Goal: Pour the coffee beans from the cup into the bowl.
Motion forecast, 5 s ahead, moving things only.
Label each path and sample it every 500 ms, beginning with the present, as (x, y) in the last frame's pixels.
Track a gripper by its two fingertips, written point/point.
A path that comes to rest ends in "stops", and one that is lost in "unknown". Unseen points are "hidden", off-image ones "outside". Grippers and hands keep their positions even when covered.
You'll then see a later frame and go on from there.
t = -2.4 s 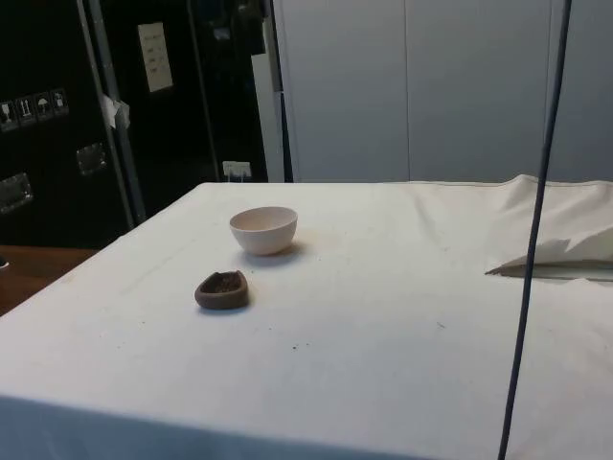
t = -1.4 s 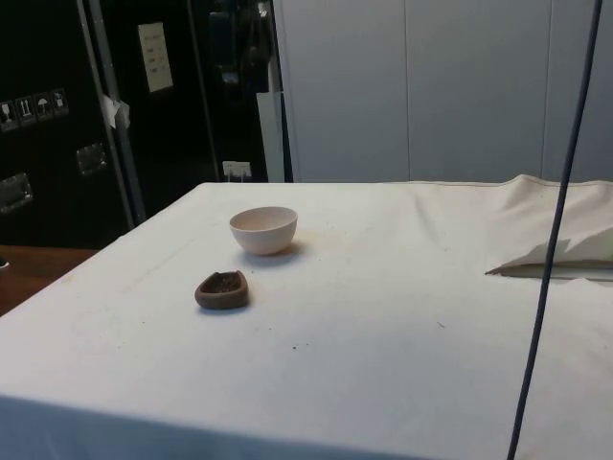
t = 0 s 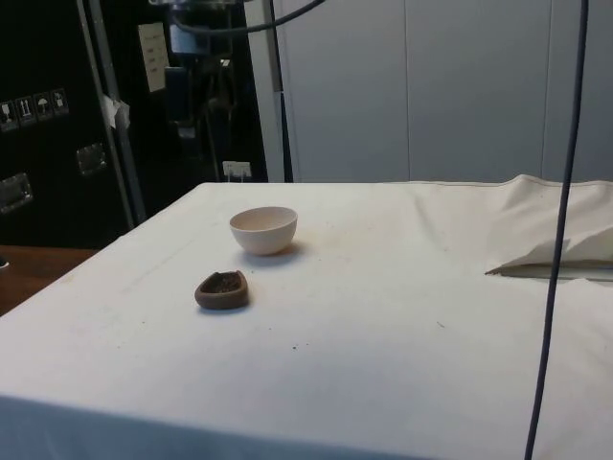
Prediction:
black robot gripper: (191, 159)/(220, 135) (185, 183)/(214, 157) (194, 201)/(221, 172) (196, 221)/(223, 191) (196, 247)/(222, 215) (198, 271)/(224, 237) (197, 287)/(223, 252) (194, 301)/(221, 265) (200, 309)/(225, 274) (199, 311)/(222, 277) (204, 312)/(225, 278)

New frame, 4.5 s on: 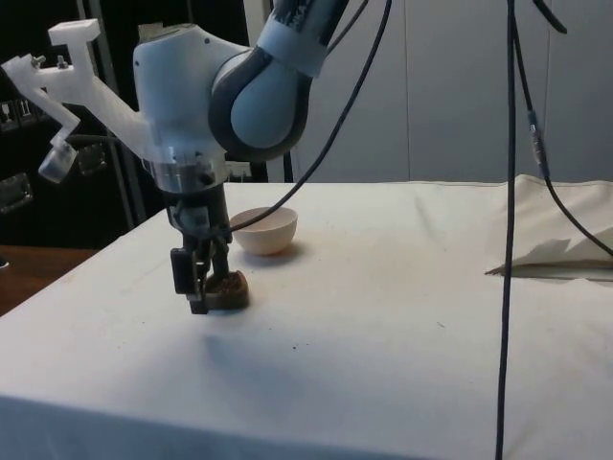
brown wooden cup: (222, 290) (222, 290) (222, 290) (222, 290) (222, 290) (222, 290) (222, 290) (223, 290) (223, 289) (221, 283) (217, 274)
black robot gripper: (199, 311)/(222, 277) (204, 312)/(225, 278) (205, 313)/(225, 279) (206, 315)/(225, 280) (208, 316)/(225, 282) (211, 316)/(225, 284) (213, 317)/(225, 285) (214, 314)/(224, 288) (214, 309)/(223, 290) (212, 302)/(221, 284) (209, 293)/(218, 275)

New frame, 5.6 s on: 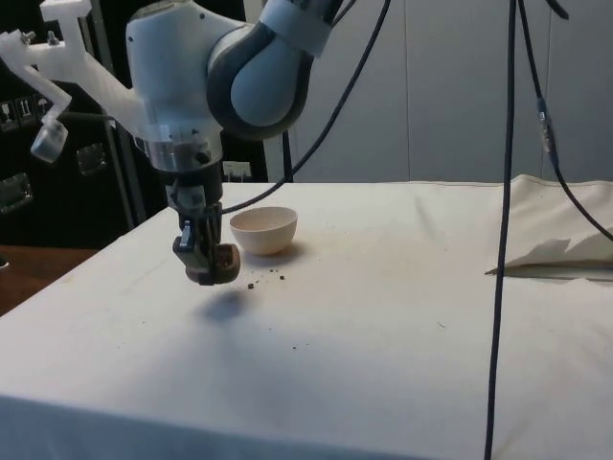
brown wooden cup: (214, 264) (208, 245) (204, 227) (203, 210) (210, 198) (216, 191) (220, 186) (225, 181) (233, 179) (242, 178) (249, 178)
black robot gripper: (206, 283)/(215, 265) (199, 263)/(209, 246) (195, 243)/(205, 227) (195, 225)/(204, 210) (201, 212)/(212, 198) (206, 203)/(218, 191) (210, 197)/(223, 185) (214, 190)/(228, 180) (221, 186)/(236, 177) (230, 183)/(247, 176) (238, 181)/(257, 175)

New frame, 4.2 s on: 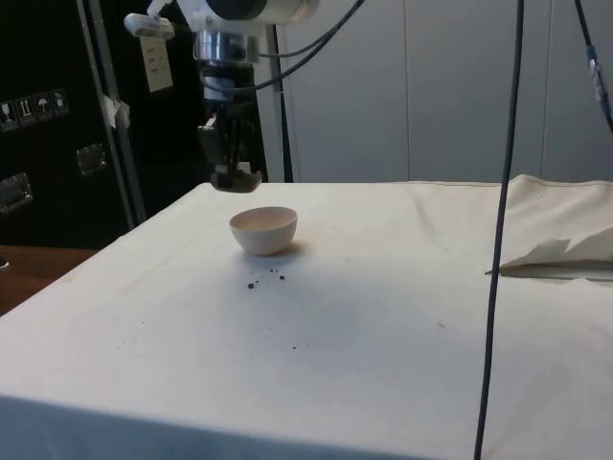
brown wooden cup: (237, 179) (246, 178) stops
black robot gripper: (224, 185)/(240, 176) (234, 182)/(252, 175) (236, 182)/(256, 176) (234, 183)/(256, 177) (234, 181)/(257, 177) (237, 175)/(258, 173) (239, 174)/(259, 173) (241, 172)/(260, 174) (242, 171)/(261, 175) (241, 168)/(259, 175) (240, 165)/(257, 174)

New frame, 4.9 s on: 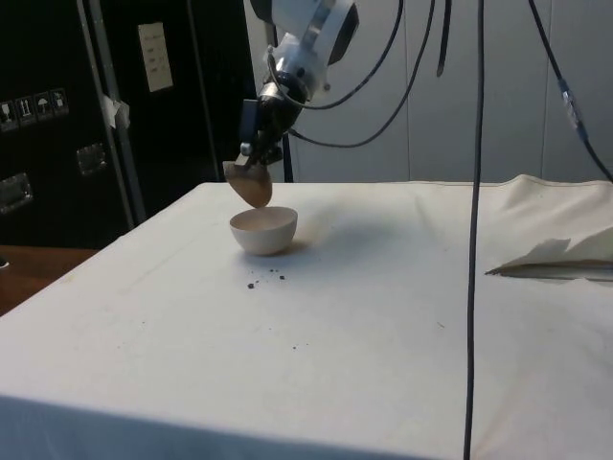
brown wooden cup: (250, 183) (247, 176) (243, 168) (245, 158) (243, 149) (245, 139) (246, 129) (246, 127) (246, 128) (245, 128) (241, 134)
black robot gripper: (240, 167)/(258, 175) (237, 157)/(255, 168) (235, 147)/(252, 160) (236, 134)/(253, 150) (235, 123)/(252, 141) (238, 111)/(255, 131) (239, 100)/(256, 122) (239, 97)/(256, 120) (239, 97)/(256, 120) (239, 98)/(255, 121) (234, 103)/(251, 126)

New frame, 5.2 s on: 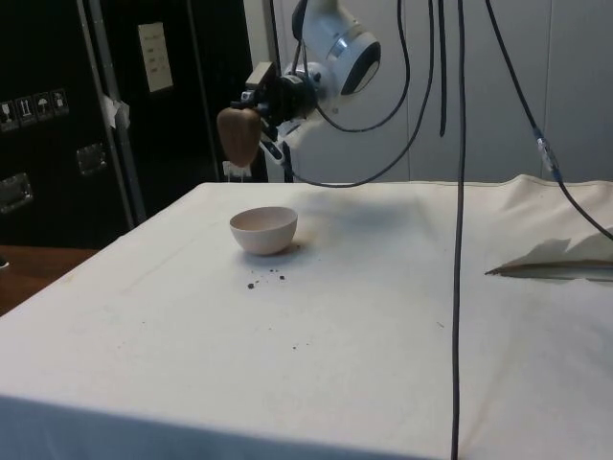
brown wooden cup: (239, 136) (237, 141) (234, 146) (231, 148) (230, 149) (229, 151) (227, 155) (226, 158) (227, 160) (237, 163) (247, 167)
black robot gripper: (233, 105)/(249, 128) (230, 111)/(246, 134) (227, 116)/(243, 138) (226, 119)/(241, 139) (224, 122)/(240, 140) (224, 126)/(239, 143) (223, 131)/(237, 146) (223, 136)/(235, 149) (224, 141)/(235, 152) (235, 144)/(244, 154) (247, 150)/(253, 159)

